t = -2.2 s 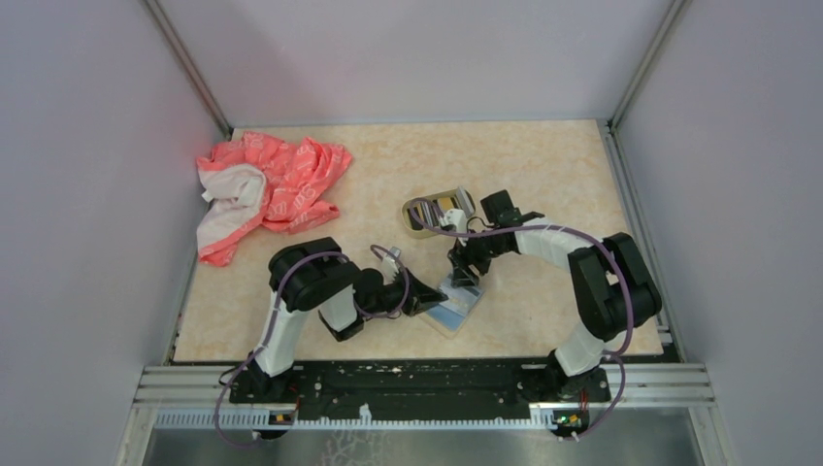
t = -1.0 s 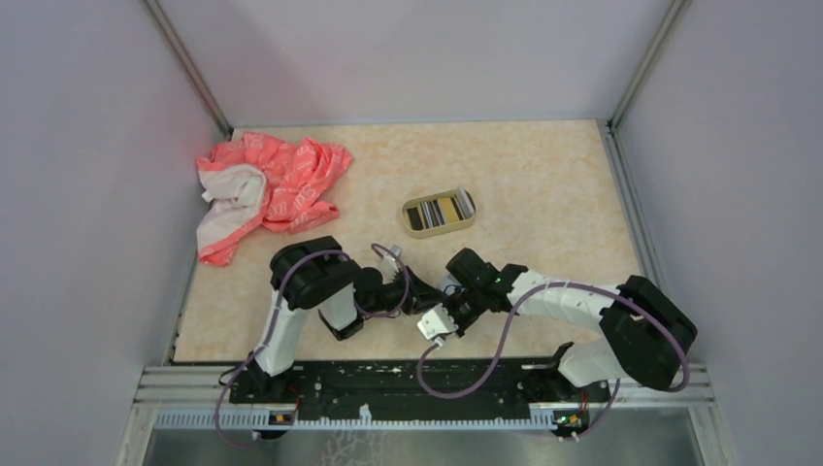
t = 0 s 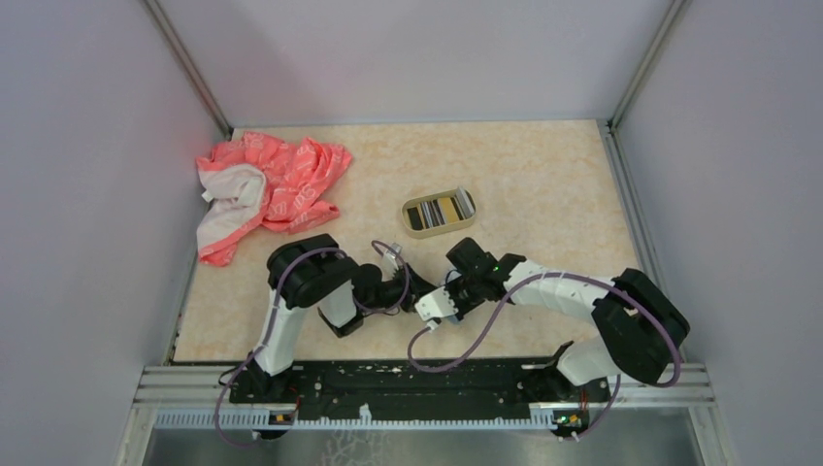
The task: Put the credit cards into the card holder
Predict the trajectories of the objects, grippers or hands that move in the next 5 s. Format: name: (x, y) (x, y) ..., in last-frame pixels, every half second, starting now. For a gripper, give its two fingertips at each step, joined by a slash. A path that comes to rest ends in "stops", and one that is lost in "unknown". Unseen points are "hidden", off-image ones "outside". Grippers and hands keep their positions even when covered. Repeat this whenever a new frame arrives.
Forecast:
robot's left gripper: (444, 296)/(446, 293) (439, 289)/(441, 287) (411, 271)/(416, 271) (368, 269)/(382, 276) (382, 285)/(395, 288) (385, 292)/(398, 292) (381, 287)/(394, 286) (382, 287)/(394, 286) (382, 287)/(395, 287) (375, 257)/(398, 269) (361, 249)/(389, 256)
robot's right gripper: (455, 297)/(455, 296) (459, 291)/(459, 290) (467, 265)/(467, 259) (464, 252)/(466, 234) (459, 259)/(461, 242) (468, 286)/(466, 276) (474, 312)/(474, 312) (465, 321)/(465, 321) (439, 307)/(439, 305) (463, 210)/(479, 179) (458, 194)/(472, 187)

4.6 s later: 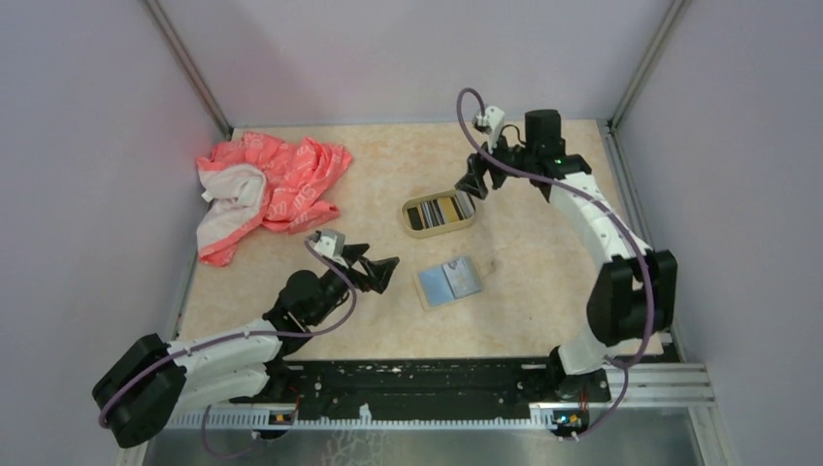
robot's left gripper: (370, 246)/(396, 257) (360, 252)/(388, 259) (362, 262)/(387, 266) stops
robot's right gripper: (456, 185)/(471, 165) (459, 198)/(472, 192) (460, 200)/(469, 197) (458, 204)/(468, 200) (460, 203)/(469, 200) (459, 205)/(463, 204) (463, 204)/(467, 203) (462, 206)/(468, 206) (464, 206)/(468, 206) (468, 204)/(472, 205) (470, 204)/(473, 204)

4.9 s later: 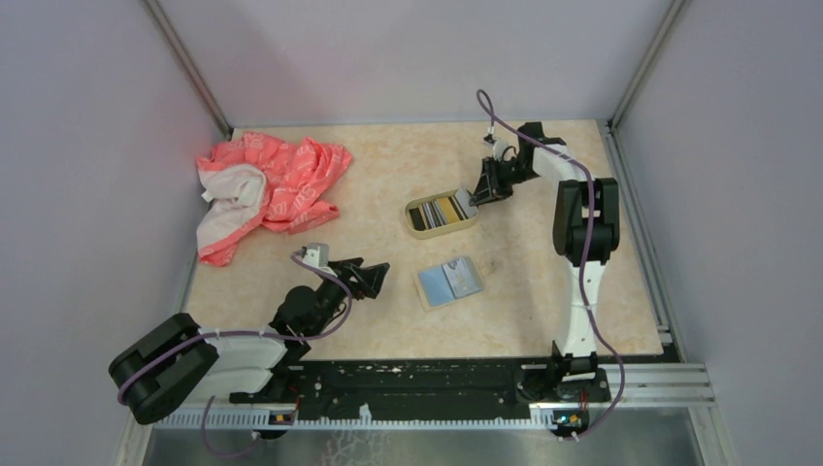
black credit card: (471, 201) (471, 200) (471, 200) (471, 200) (471, 198) (472, 196) (475, 192) (474, 186) (468, 187) (442, 224) (435, 231)
robot's left gripper: (364, 259)/(387, 263) (364, 259)/(387, 263) (364, 259)/(387, 263) (364, 259)/(387, 263) (364, 259)/(387, 263) (364, 258)/(387, 262) (364, 257)/(387, 261) (364, 257)/(387, 261) (384, 260)/(402, 272) (414, 259)/(426, 270) (429, 244)/(438, 252)
robot's right gripper: (470, 204)/(473, 204) (472, 204)/(473, 204) (472, 203)/(474, 203) (472, 204)/(474, 205) (475, 204)/(475, 204) (479, 199)/(479, 199) (484, 193)/(484, 193) (489, 187)/(489, 187) (482, 186)/(483, 186) (456, 224)/(456, 224) (446, 229)/(446, 229)

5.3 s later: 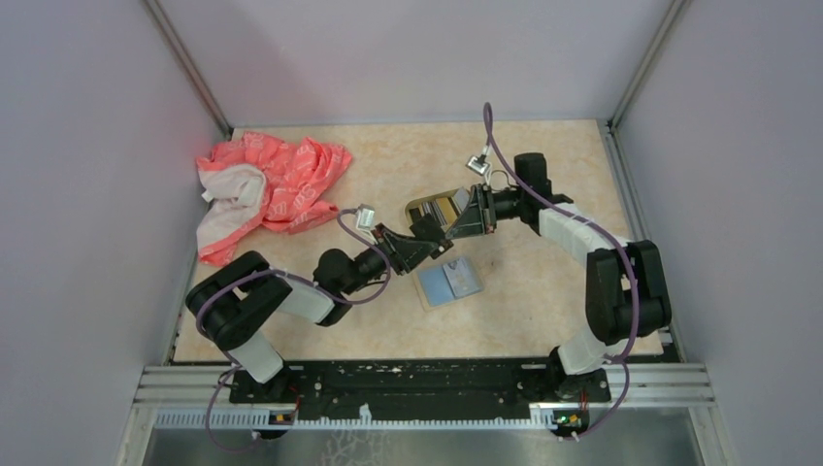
black credit card: (432, 237) (426, 256) (422, 272) (424, 277) (424, 279) (437, 275) (458, 268) (463, 266) (460, 271) stops
robot's left gripper: (434, 241)/(437, 243) (425, 264)/(425, 264) (424, 282)/(424, 282) (424, 286)/(424, 286) (424, 287)/(424, 287) (408, 284)/(414, 298) (423, 294)/(425, 295) (433, 292)/(433, 292) (427, 295)/(427, 295) stops
robot's right gripper: (444, 236)/(444, 236) (447, 240)/(448, 227) (434, 275)/(431, 260) (428, 280)/(428, 277) (428, 277)/(428, 275) (438, 266)/(438, 265) (466, 262)/(467, 262) (467, 260)/(467, 259) (465, 266)/(465, 266) stops

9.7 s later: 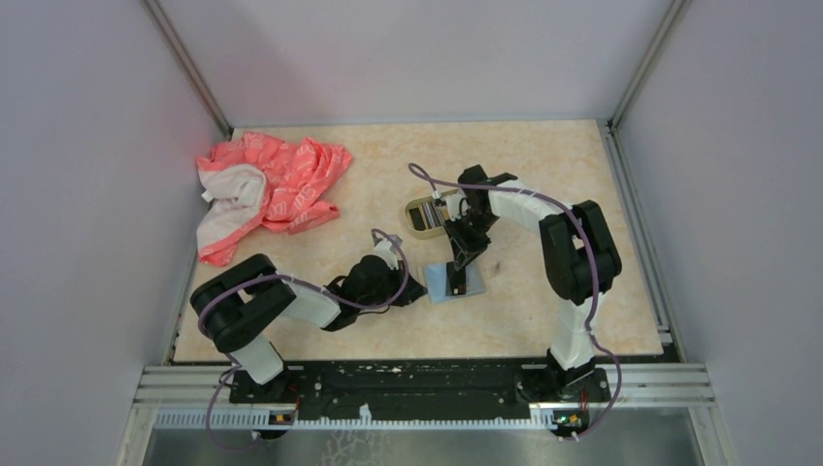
robot's left gripper: (424, 289)/(424, 289) (424, 289)/(424, 289) (421, 291)/(421, 291) (436, 278)/(436, 278) (428, 278)/(428, 278) (427, 278)/(427, 278) (427, 278)/(427, 278) (432, 282)/(434, 282) (471, 282)/(473, 282) (467, 278)/(471, 277) (463, 276)/(467, 276)

